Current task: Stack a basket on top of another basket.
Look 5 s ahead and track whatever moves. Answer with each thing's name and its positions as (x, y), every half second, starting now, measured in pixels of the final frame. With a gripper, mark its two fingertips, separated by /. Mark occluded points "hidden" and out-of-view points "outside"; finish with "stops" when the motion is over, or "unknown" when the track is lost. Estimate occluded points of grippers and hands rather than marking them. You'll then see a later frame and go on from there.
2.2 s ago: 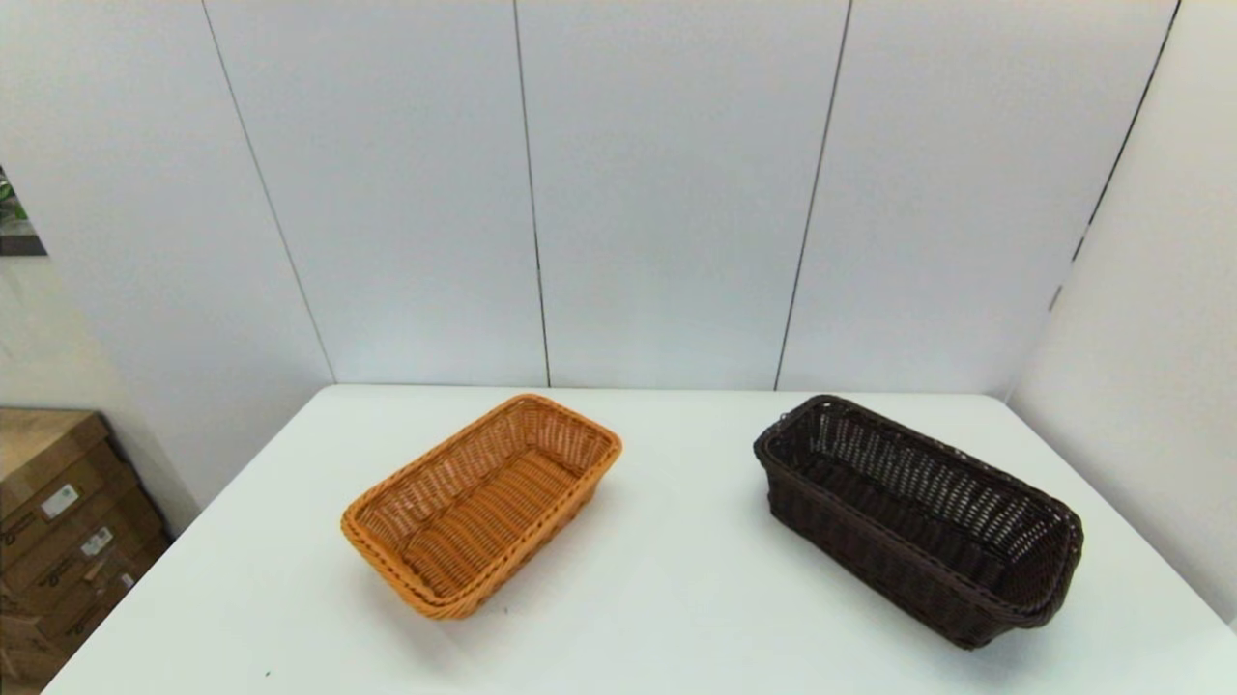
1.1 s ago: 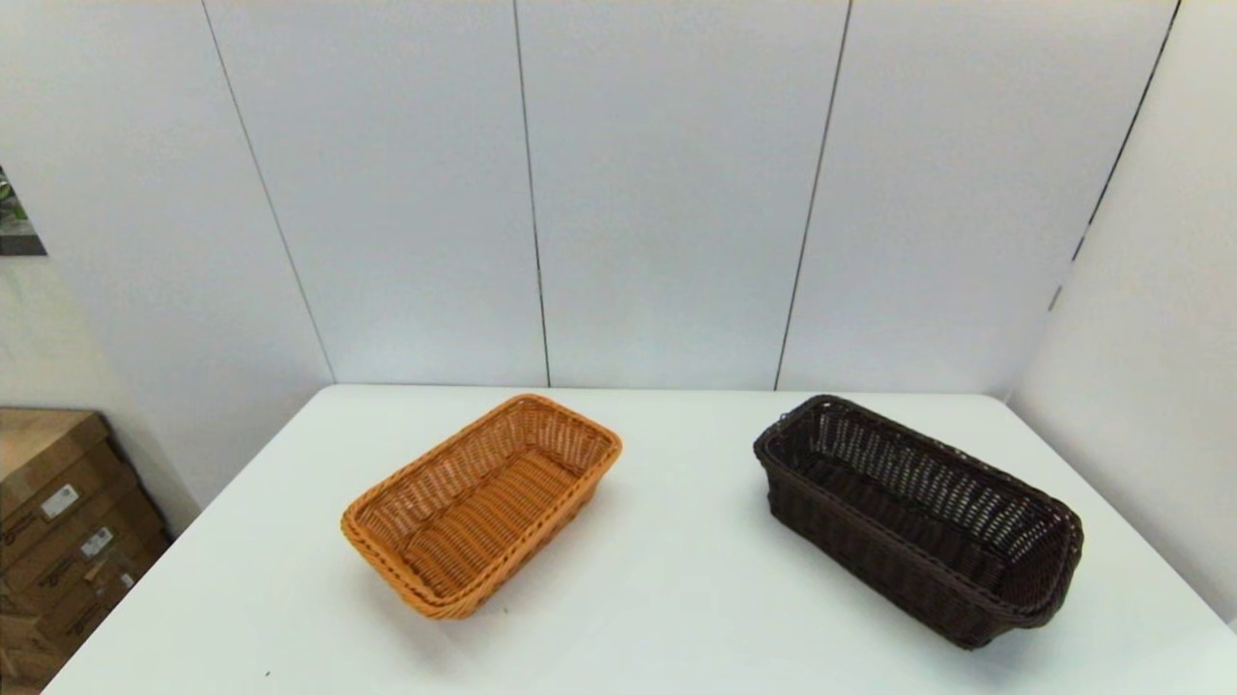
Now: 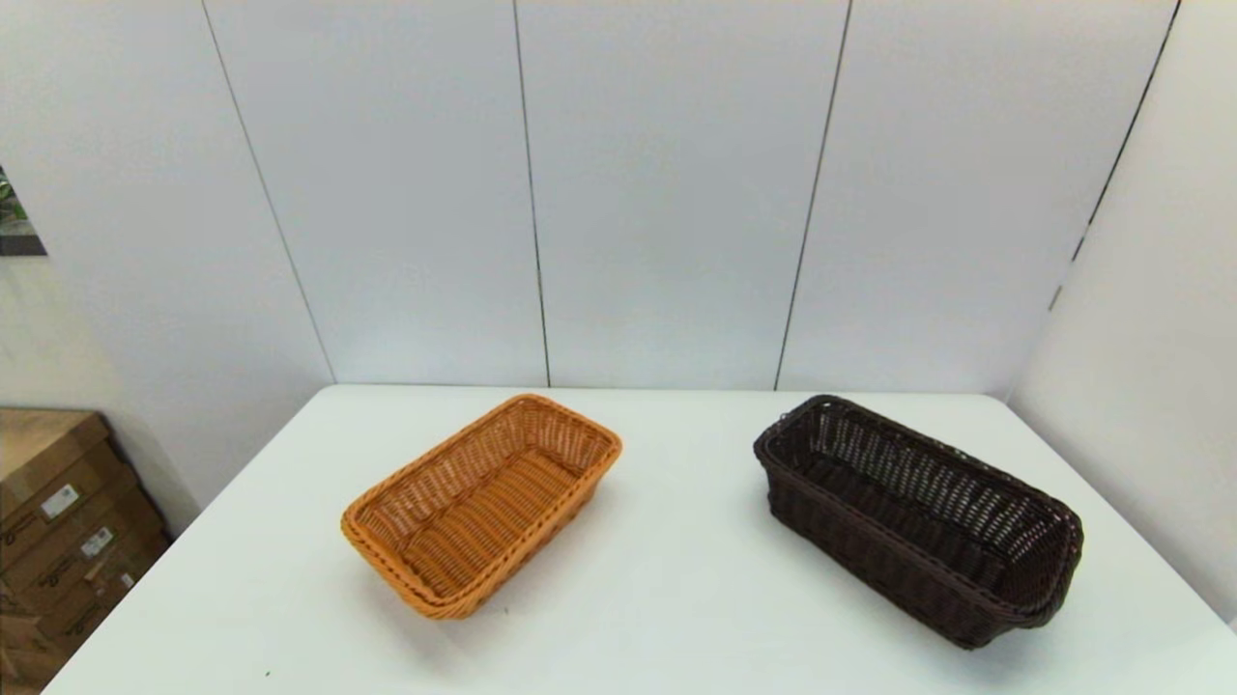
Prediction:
robot's left gripper: outside outside outside outside/(57, 641) (18, 554)/(164, 546) (83, 615)/(216, 549) (119, 611)/(227, 511) (168, 595)/(263, 497) (240, 613)/(323, 519) (297, 614)/(374, 525) (338, 612)/(416, 533)

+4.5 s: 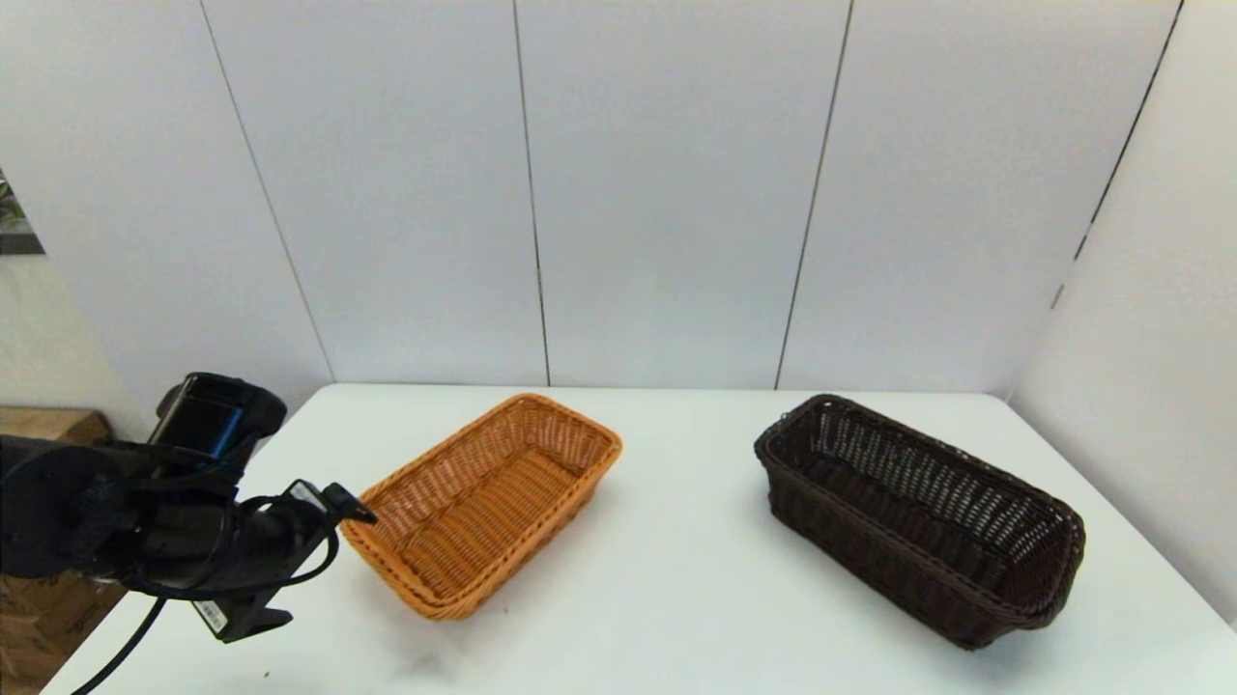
orange wicker basket: (485, 506) (485, 506) (485, 506) (485, 506) (485, 506) (495, 508) (501, 513) (514, 530) (539, 546) (560, 563) (557, 596)
robot's left gripper: (293, 614)/(371, 524) (336, 612)/(415, 533) (363, 589)/(435, 516) (367, 601)/(440, 530) (369, 603)/(442, 533) (399, 573)/(422, 552) (405, 573)/(415, 564) (402, 581)/(413, 572) (416, 586)/(427, 577) (427, 600)/(438, 591) (413, 623)/(424, 617)

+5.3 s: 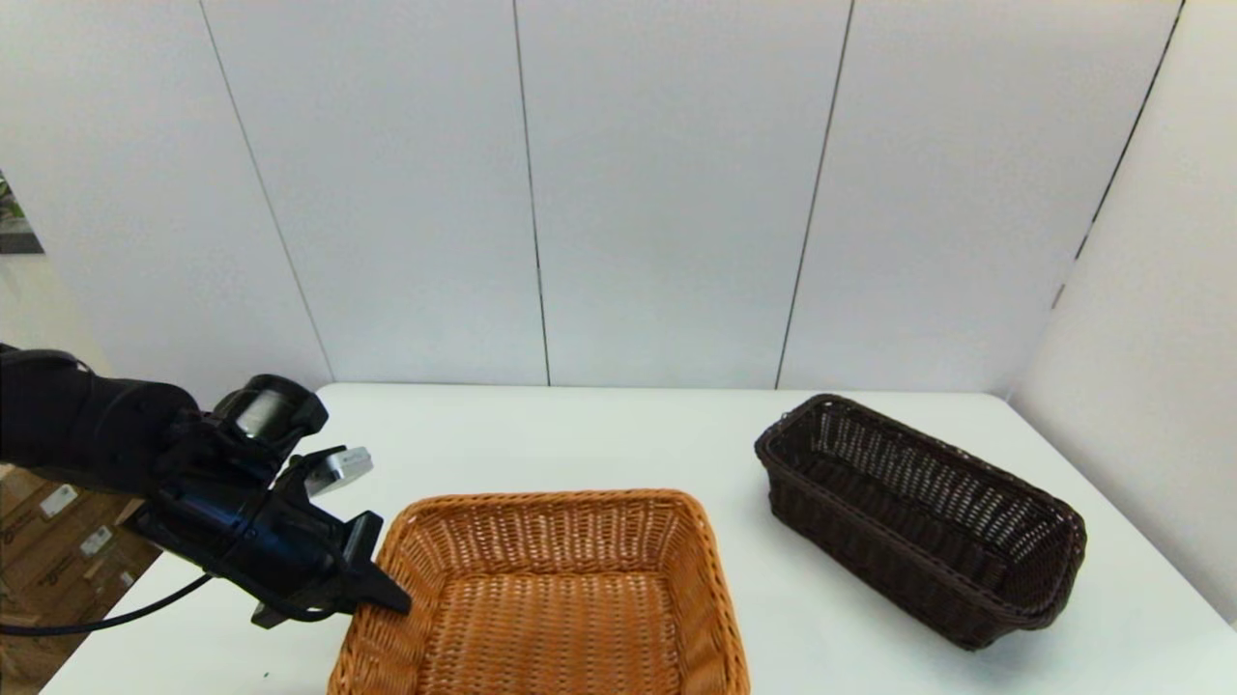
orange wicker basket: (541, 608) (547, 606) (555, 604) (573, 598) (586, 595) (588, 597) (589, 601) (595, 611) stops
robot's left gripper: (398, 613)/(408, 608) (402, 593)/(412, 588) (422, 598)/(432, 594) (443, 587)/(452, 582) (454, 587)/(463, 583) (454, 588)/(464, 584) (454, 589)/(464, 585) (447, 591)/(471, 581) (431, 596)/(487, 571) (424, 595)/(493, 566) (415, 580)/(489, 552)

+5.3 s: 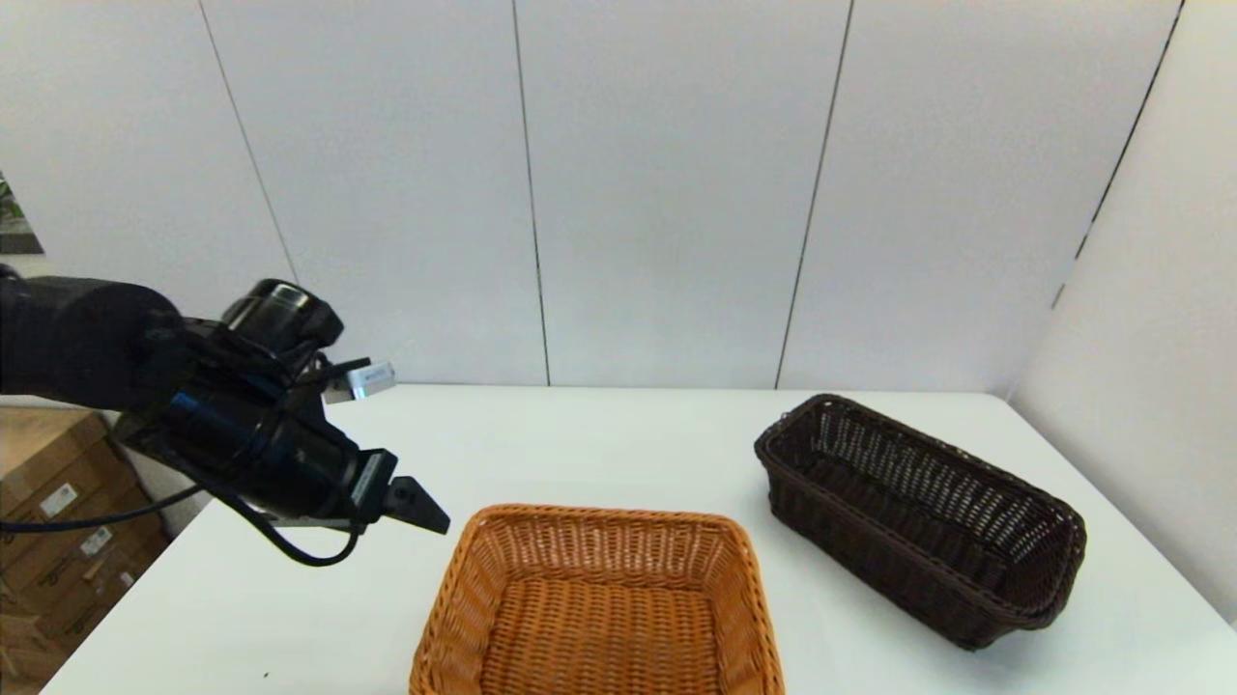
robot's left gripper: (364, 530)/(444, 529) (253, 471)/(340, 515) (108, 492)/(218, 550) (23, 561)/(143, 629) outside outside outside outside outside outside outside

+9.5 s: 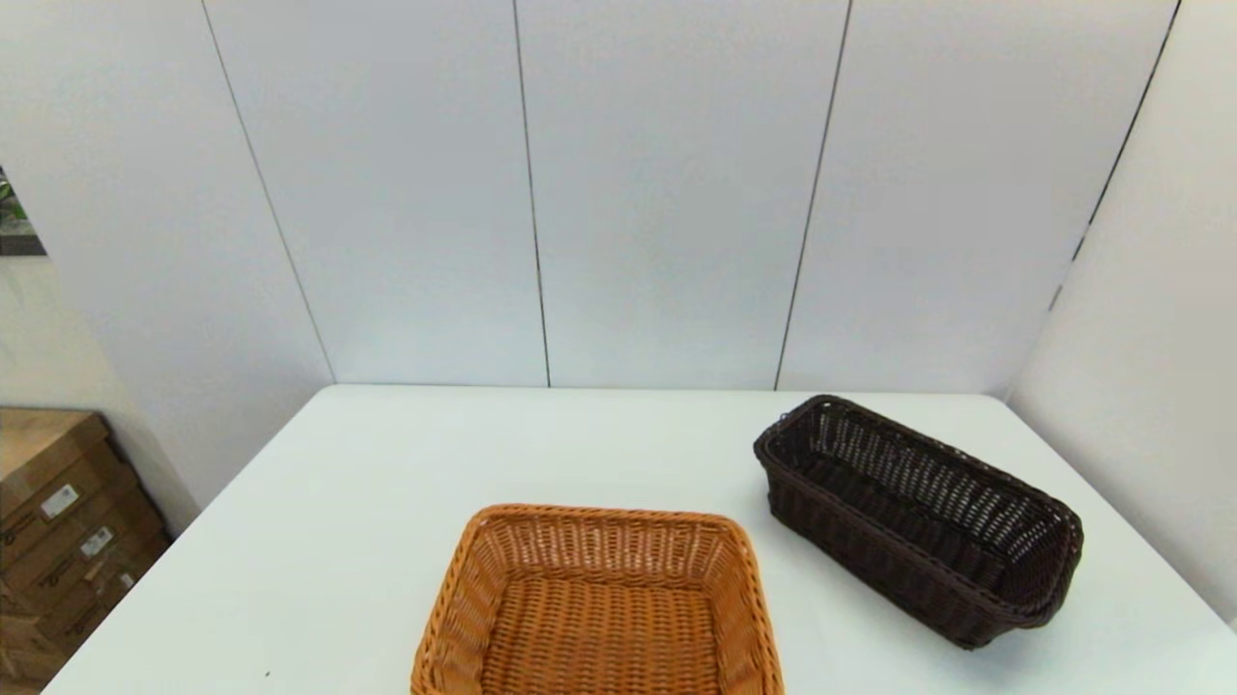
robot's right gripper: outside (1187, 558)/outside (1175, 562)/outside (1210, 587)/outside (1208, 587)/outside (1140, 569)/outside (1120, 560)/outside (1057, 560)/(1217, 616) (987, 545)/(1136, 597) (970, 528)/(1107, 582) (1005, 532)/(1141, 593)

